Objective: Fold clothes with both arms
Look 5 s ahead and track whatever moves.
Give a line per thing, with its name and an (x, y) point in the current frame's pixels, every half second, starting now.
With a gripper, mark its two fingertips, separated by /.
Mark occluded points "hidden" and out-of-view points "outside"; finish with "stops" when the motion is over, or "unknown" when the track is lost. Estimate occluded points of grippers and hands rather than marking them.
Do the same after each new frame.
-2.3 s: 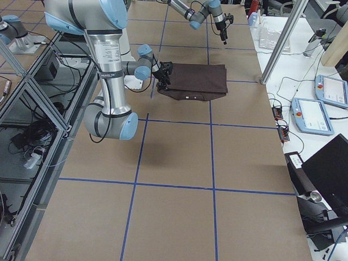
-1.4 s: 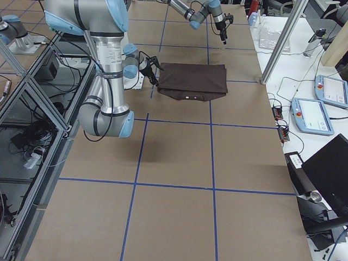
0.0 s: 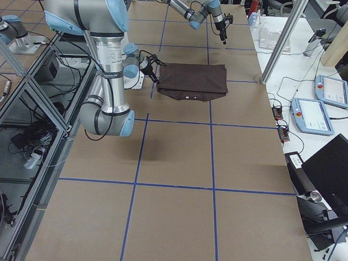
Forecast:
robot's left gripper: (225, 40)/(224, 45) (225, 40)/(224, 45) (225, 40)/(224, 46) (225, 40)/(224, 46) (225, 40)/(224, 45) (224, 40)/(223, 44) (201, 42)/(200, 44) (178, 53)/(180, 53) (168, 61)/(170, 62) (162, 64)/(163, 65) (159, 65)/(160, 67)
robot's right gripper: (158, 82)/(159, 84) (159, 83)/(159, 83) (159, 86)/(159, 86) (157, 92)/(157, 92) (157, 92)/(157, 92) (158, 77)/(157, 85) (166, 72)/(164, 83) (171, 72)/(169, 84) stops

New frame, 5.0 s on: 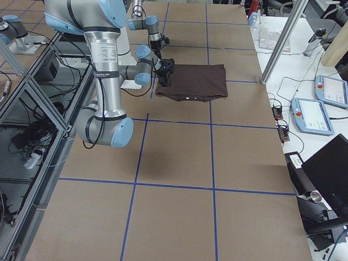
robot's right gripper: (172, 74)/(170, 86) (172, 74)/(170, 86) (172, 74)/(170, 86) (172, 74)/(170, 86) (173, 76)/(169, 87) (171, 85)/(167, 94) (167, 88)/(163, 96) (164, 89)/(161, 95) (164, 90)/(161, 95) (163, 92)/(163, 92) (164, 87)/(164, 87)

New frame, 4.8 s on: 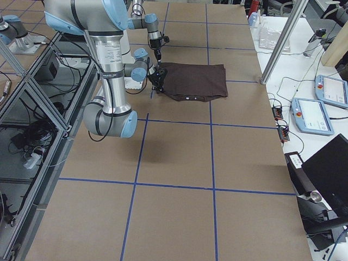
dark brown T-shirt: (192, 82) (184, 76) (182, 75) (183, 76) (186, 76) (188, 77) stops
robot's left gripper: (159, 65)/(160, 65) (155, 50)/(155, 50) (154, 40)/(154, 40) (171, 46)/(171, 46) (186, 49)/(186, 49) (194, 56)/(195, 56) (196, 58)/(197, 58) (198, 53)/(199, 58) (201, 49)/(201, 55) stops
robot's right gripper: (163, 91)/(163, 92) (162, 77)/(162, 78) (160, 69)/(159, 69) (179, 72)/(179, 72) (194, 78)/(193, 78) (198, 85)/(198, 85) (198, 87)/(198, 87) (199, 79)/(197, 85) (192, 72)/(191, 80) (190, 76)/(190, 83) (196, 77)/(196, 84)

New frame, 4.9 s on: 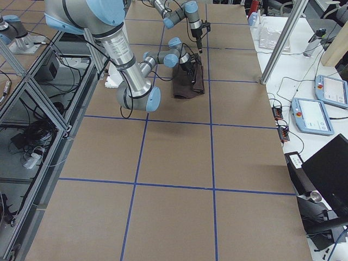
robot's left gripper: (201, 49)/(201, 54) (200, 48)/(201, 54) (200, 50)/(200, 55) (198, 59)/(199, 65) (199, 63)/(200, 69) (205, 60)/(207, 67) (210, 57)/(211, 64) (208, 49)/(208, 55) (202, 25)/(200, 31) outside/(197, 4) outside/(195, 1)
robot's right gripper: (194, 77)/(194, 84) (208, 78)/(208, 85) (220, 77)/(220, 84) (221, 73)/(221, 80) (221, 73)/(221, 81) (220, 75)/(221, 83) (220, 75)/(220, 83) (217, 78)/(219, 87) (213, 97)/(218, 108) (195, 134)/(202, 149) (175, 154)/(177, 172)

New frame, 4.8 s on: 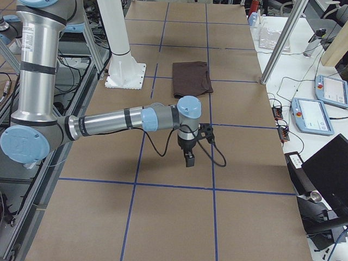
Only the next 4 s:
robot's left gripper: outside/(196, 3) outside/(189, 0) outside stops
robot's right gripper: (181, 151)/(185, 168) (171, 157)/(172, 175) (170, 159)/(170, 178) (170, 158)/(170, 177) (170, 158)/(171, 177) (171, 160)/(171, 178) (171, 161)/(172, 180) stops

